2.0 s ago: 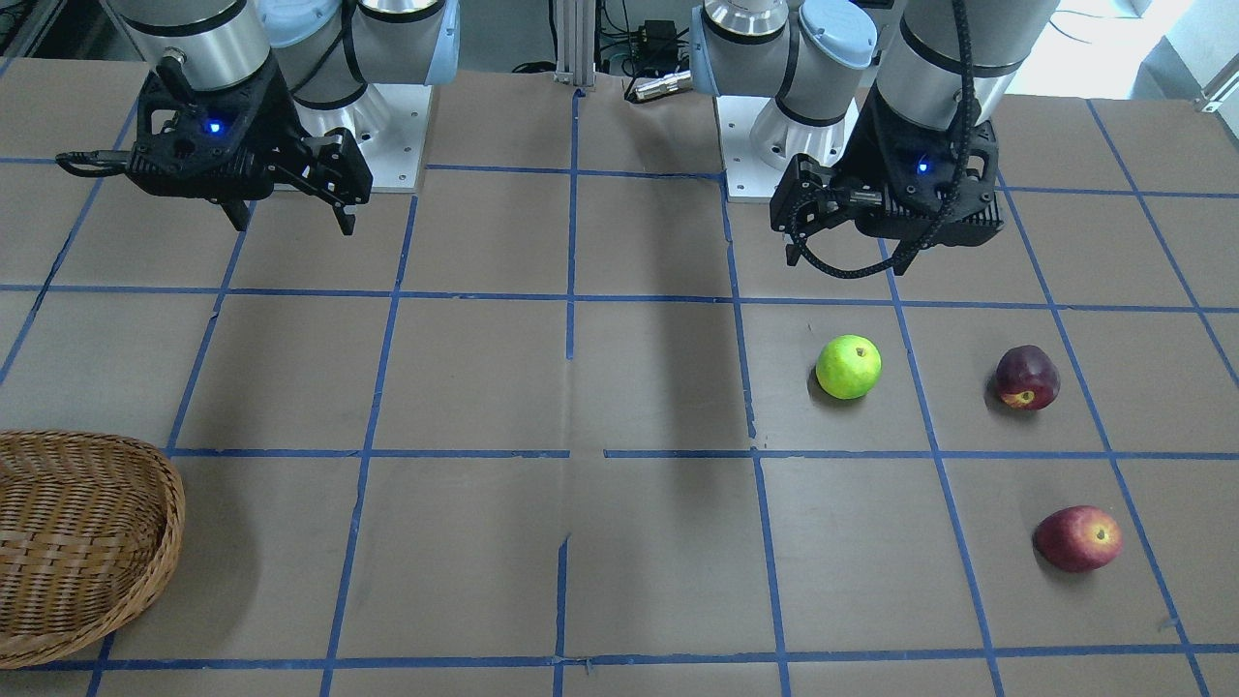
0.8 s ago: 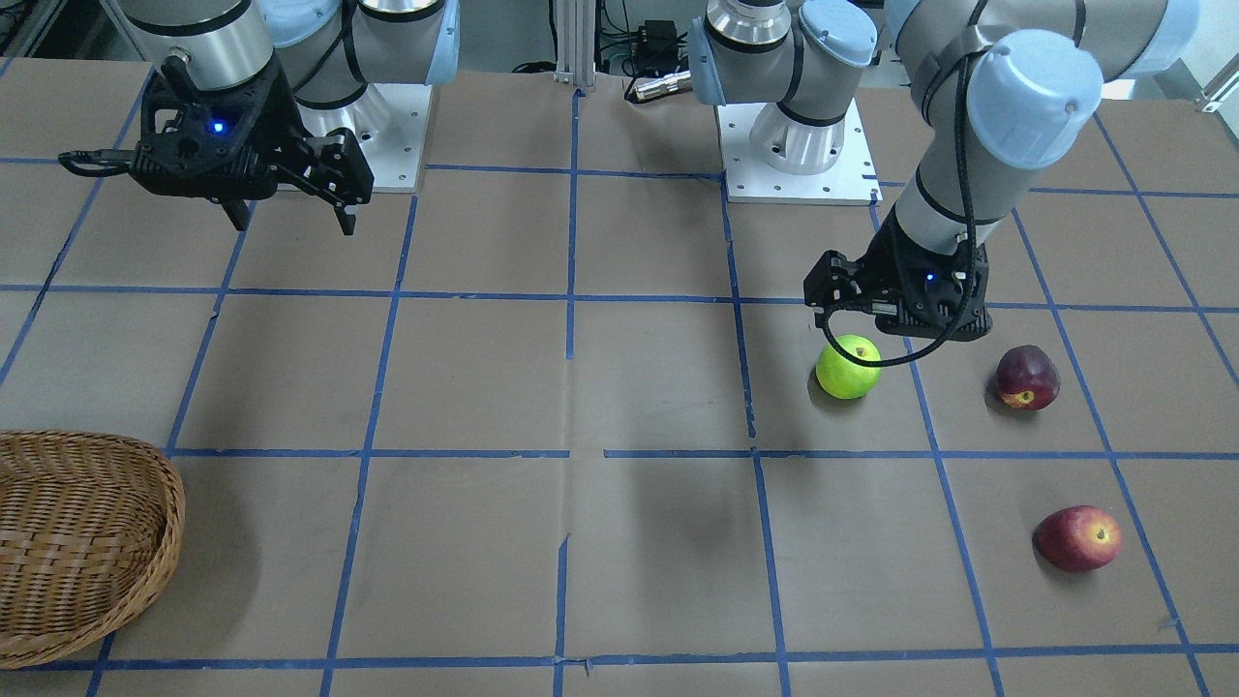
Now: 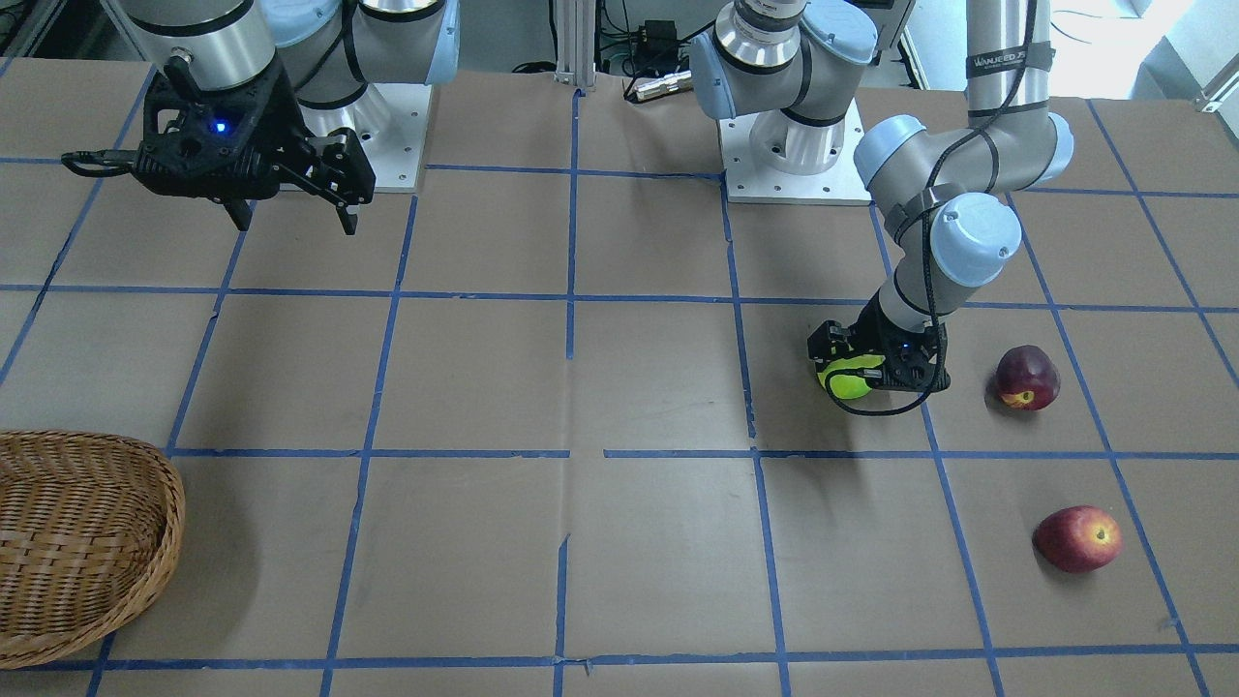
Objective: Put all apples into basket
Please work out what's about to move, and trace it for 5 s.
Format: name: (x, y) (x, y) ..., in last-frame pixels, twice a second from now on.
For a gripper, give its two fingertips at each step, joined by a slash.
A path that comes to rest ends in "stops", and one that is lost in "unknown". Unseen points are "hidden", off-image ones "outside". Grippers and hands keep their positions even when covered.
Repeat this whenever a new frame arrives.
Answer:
green apple: (848, 366) (813, 388) (766, 411) (613, 438) (603, 442) (592, 446) stops
robot's left gripper: (879, 369)/(817, 365) (873, 378)/(819, 379) (794, 403)/(737, 413) (647, 425)/(588, 439) (615, 432)/(554, 449) (639, 441)/(570, 459) (781, 421)/(707, 427) (990, 411)/(910, 408) (1117, 469)/(1034, 462) (1140, 550)/(1060, 539) (1119, 553)/(1046, 541)
robot's right gripper: (350, 230)/(253, 226) (349, 231)/(252, 227) (349, 230)/(252, 227) (351, 230)/(254, 227) (355, 238)/(260, 235) (369, 294)/(279, 291) (413, 359)/(328, 352) (528, 418)/(451, 405) (599, 452)/(526, 435) (608, 463)/(539, 446) (615, 462)/(547, 446)

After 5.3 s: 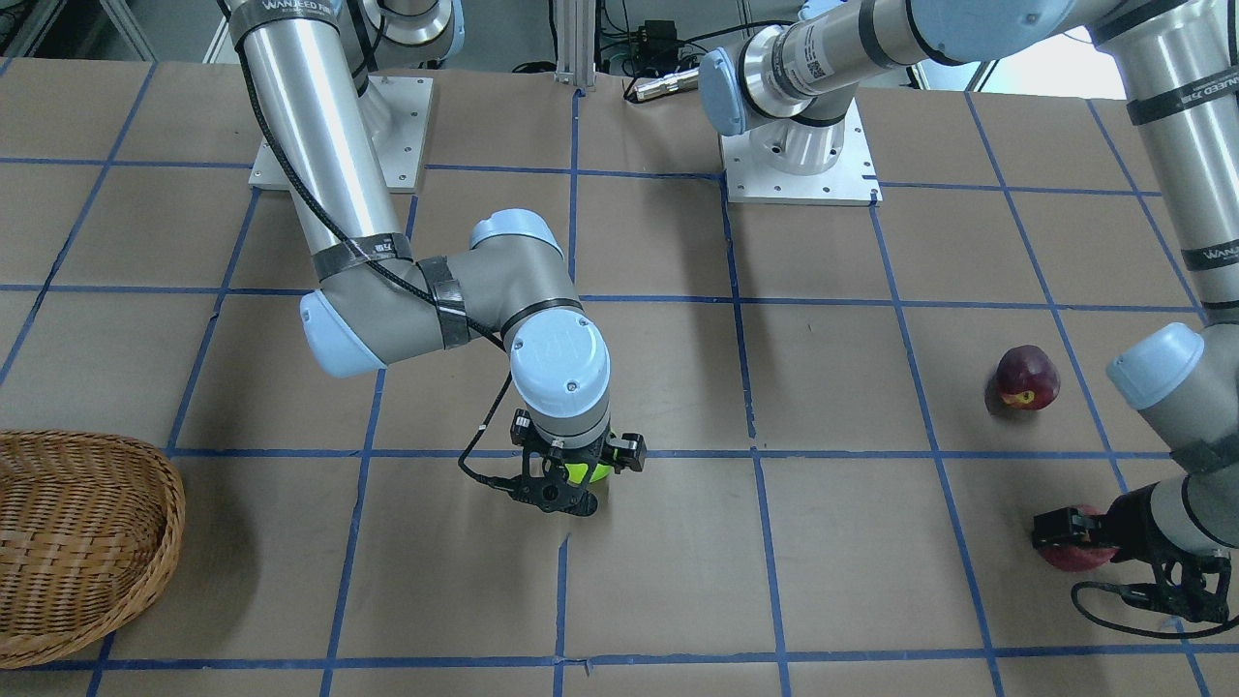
green apple: (585, 449) (560, 444) (535, 440) (381, 432) hidden hidden hidden hidden hidden hidden hidden
red apple: (1076, 538) (1057, 522) (1038, 505) (897, 484) (761, 469) (624, 454) (567, 447) stops
robot's left gripper: (1103, 552)/(1033, 539) (1095, 546)/(1038, 534) (1063, 514)/(1005, 506) (909, 493)/(848, 497) (693, 461)/(631, 471) (615, 434)/(558, 442) (600, 445)/(536, 455) (664, 424)/(591, 436) (855, 367)/(780, 364) (1017, 350)/(945, 333) (1077, 371)/(1012, 343)
robot's right gripper: (615, 463)/(547, 448) (613, 462)/(555, 448) (576, 449)/(513, 436) (348, 448)/(274, 436) (99, 456)/(14, 453) outside outside outside outside (167, 442)/(69, 445) (410, 434)/(324, 423)

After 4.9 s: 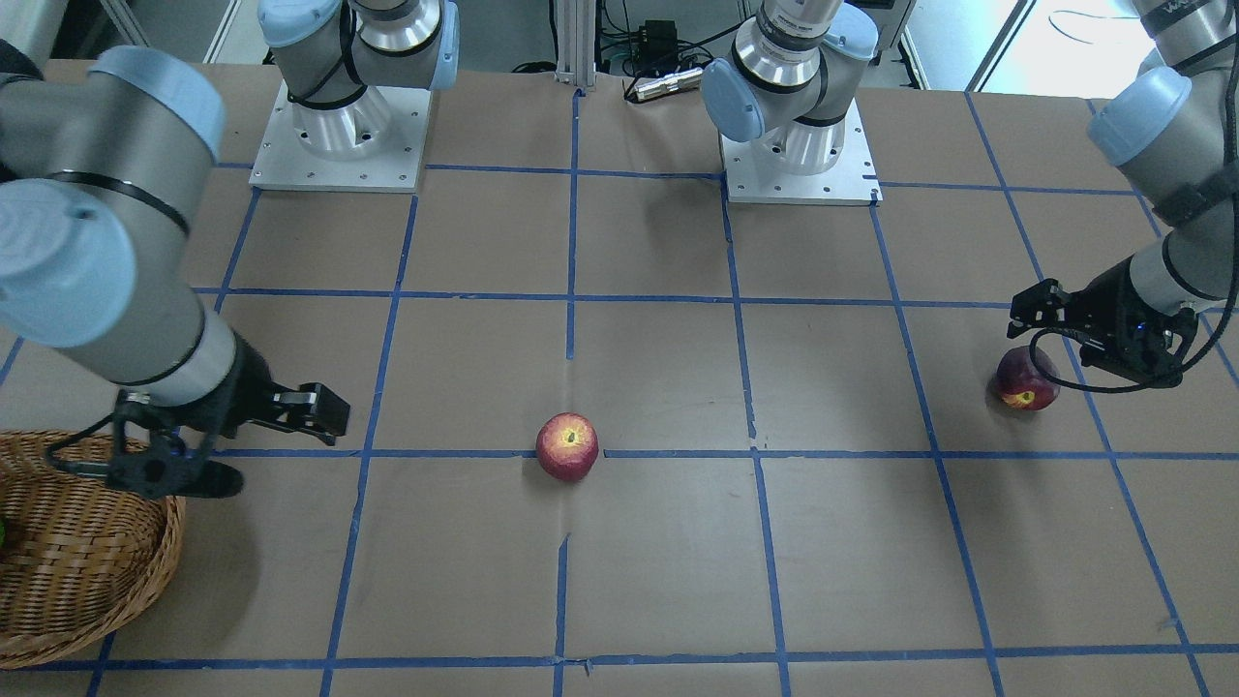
red apple: (567, 447) (567, 447) (567, 447) (567, 447) (562, 450) (556, 453) (476, 448) (275, 454) (70, 468) (35, 518) (29, 531)
dark purple apple: (1026, 378) (1023, 378) (1021, 379) (1016, 380) (923, 394) (830, 408) (754, 418) (662, 432) (579, 445) hidden (577, 445)
robot's left gripper: (1077, 363)/(1010, 336) (1063, 391)/(999, 363) (1041, 400)/(982, 371) (1034, 401)/(983, 384) (977, 411)/(921, 402) (857, 421)/(802, 422) (734, 436)/(677, 441) (632, 458)/(574, 458) (602, 454)/(546, 453) (607, 448)/(535, 447) (670, 383)/(591, 382)
robot's right gripper: (358, 434)/(269, 426) (529, 446)/(452, 430) (587, 437)/(516, 422) (597, 437)/(528, 424) (601, 446)/(534, 433) (592, 451)/(535, 440) (442, 443)/(377, 424) (178, 447)/(104, 434) (72, 492)/outside (62, 523)/outside (67, 522)/outside

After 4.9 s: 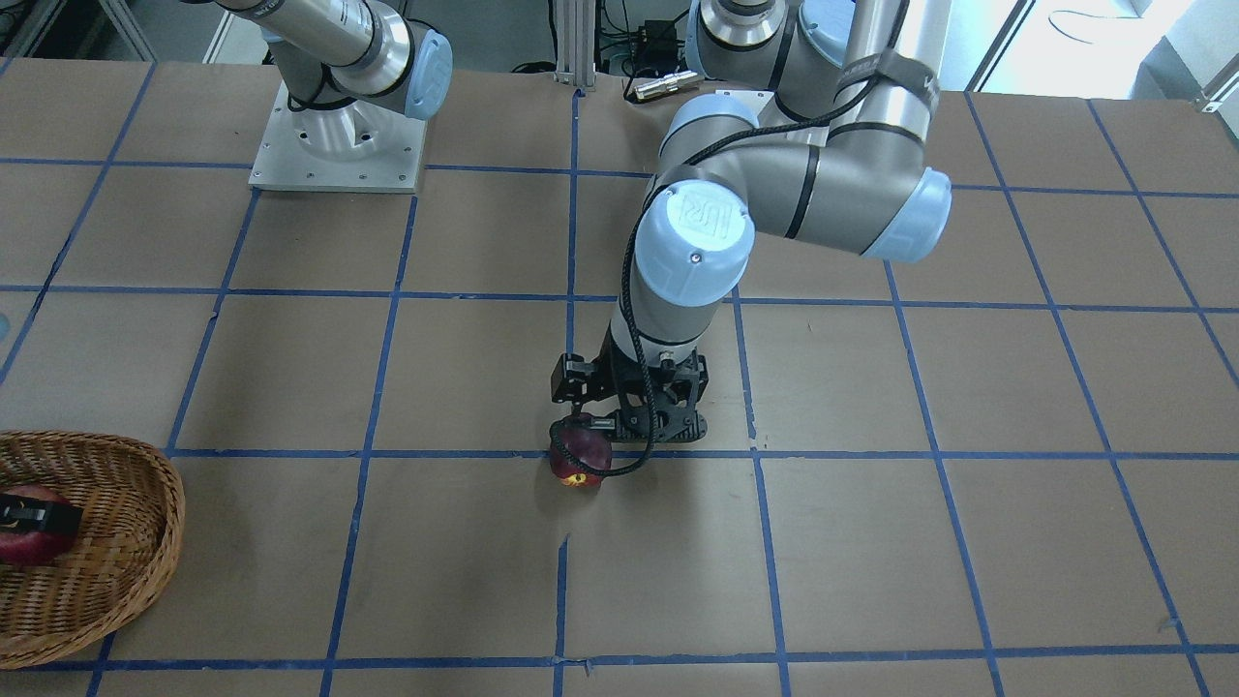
dark purple apple: (577, 445) (577, 445) (577, 445) (577, 445) (577, 445) (577, 446) (578, 448) (579, 450) (473, 460) (318, 473) (163, 486)
robot's left gripper: (651, 409)/(575, 409) (750, 295)/(667, 287) (841, 244)/(754, 236) (856, 249)/(767, 242) stops
robot's right gripper: (66, 523)/outside (65, 503)/outside (175, 470)/(85, 457) (450, 439)/(365, 426) (573, 448)/(495, 441) (605, 443)/(532, 437) (609, 446)/(539, 441) (611, 448)/(547, 444) (601, 451)/(543, 446) (442, 448)/(373, 436) (195, 467)/(120, 459)

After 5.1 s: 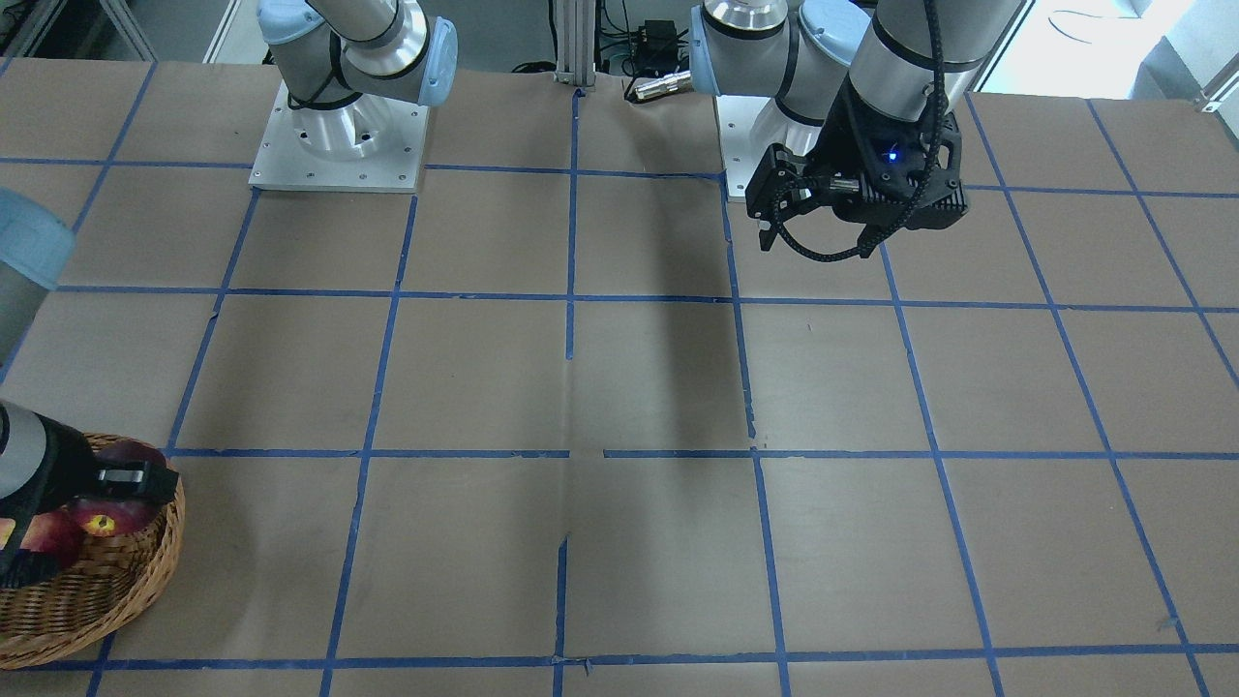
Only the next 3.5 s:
dark purple apple: (118, 490) (82, 511) (79, 518) (93, 517) (107, 522) stops
robot's right gripper: (167, 488)/(92, 483) (112, 518)/(36, 518) (120, 521)/(46, 521) (132, 518)/(60, 518) (135, 499)/(46, 501) (177, 449)/(82, 452) (294, 372)/(196, 366) (328, 265)/(233, 257)

